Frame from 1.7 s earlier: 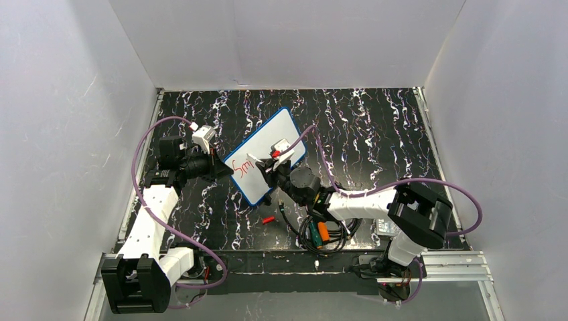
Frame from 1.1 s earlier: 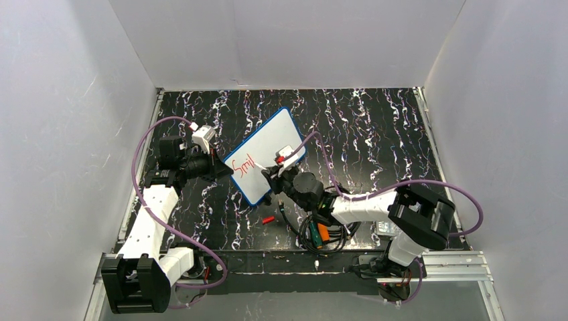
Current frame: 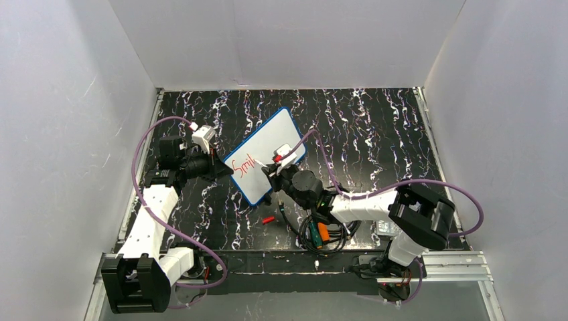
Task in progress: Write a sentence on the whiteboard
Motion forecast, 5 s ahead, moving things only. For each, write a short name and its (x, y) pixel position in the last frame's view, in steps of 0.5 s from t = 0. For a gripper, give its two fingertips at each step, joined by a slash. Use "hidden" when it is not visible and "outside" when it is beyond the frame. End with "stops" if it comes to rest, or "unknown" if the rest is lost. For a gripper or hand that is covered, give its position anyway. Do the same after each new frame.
white marker with red tip: (265, 168) (265, 167) (265, 167) (266, 167) (268, 168) (270, 166) (273, 164) stops
robot's right gripper: (263, 166)/(265, 165) (264, 161)/(265, 160) (262, 160)/(263, 159) (264, 165)/(266, 164) (266, 166)/(267, 164) (269, 164)/(270, 163) (271, 159)/(273, 158) (269, 159)/(270, 158) (269, 159)/(271, 159) (271, 163)/(273, 162) (274, 154)/(276, 153)

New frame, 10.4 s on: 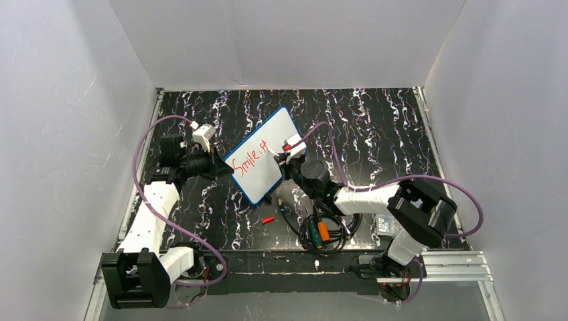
white marker with red tip: (278, 158) (279, 153) (280, 149) stops
robot's right gripper: (276, 155)/(277, 154) (276, 148)/(278, 147) (278, 145)/(280, 144) (275, 145)/(277, 144) (278, 150)/(279, 149) (276, 143)/(278, 142) (279, 149)/(280, 148) (282, 150)/(284, 149) (278, 142)/(280, 141) (278, 143)/(279, 142) (280, 146)/(282, 145)

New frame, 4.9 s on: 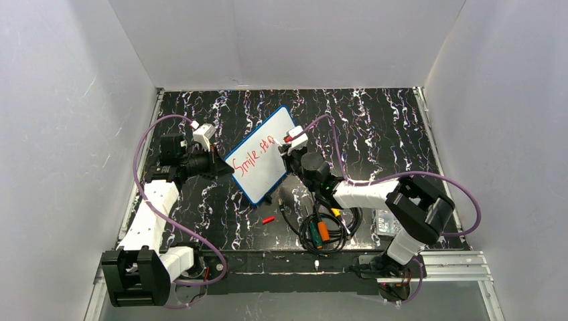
white marker with red tip: (282, 148) (285, 145) (283, 143) (283, 149) (282, 157) (283, 160) (292, 146) (292, 144) (289, 153) (287, 160) (288, 168)
robot's right gripper: (280, 146)/(281, 145) (283, 142)/(285, 141) (281, 140)/(282, 139) (282, 144)/(283, 143) (280, 155)/(282, 154) (280, 157)/(282, 156) (294, 143)/(295, 143) (285, 135)/(287, 134) (285, 154)/(287, 153) (283, 162)/(284, 161) (284, 166)/(285, 165)

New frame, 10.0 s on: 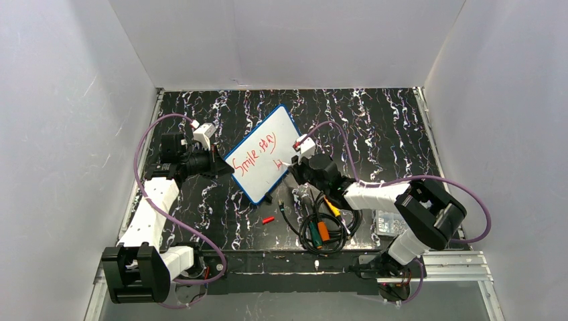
white marker with red tip: (292, 167) (292, 165) (292, 162) (292, 160) (291, 158) (292, 156) (294, 152) (301, 153) (299, 156) stops
robot's right gripper: (289, 166)/(290, 165) (288, 160)/(289, 159) (289, 159)/(290, 159) (291, 164)/(292, 163) (292, 163)/(294, 162) (287, 157)/(289, 156) (291, 152)/(292, 151) (300, 149)/(302, 149) (296, 156)/(297, 155) stops

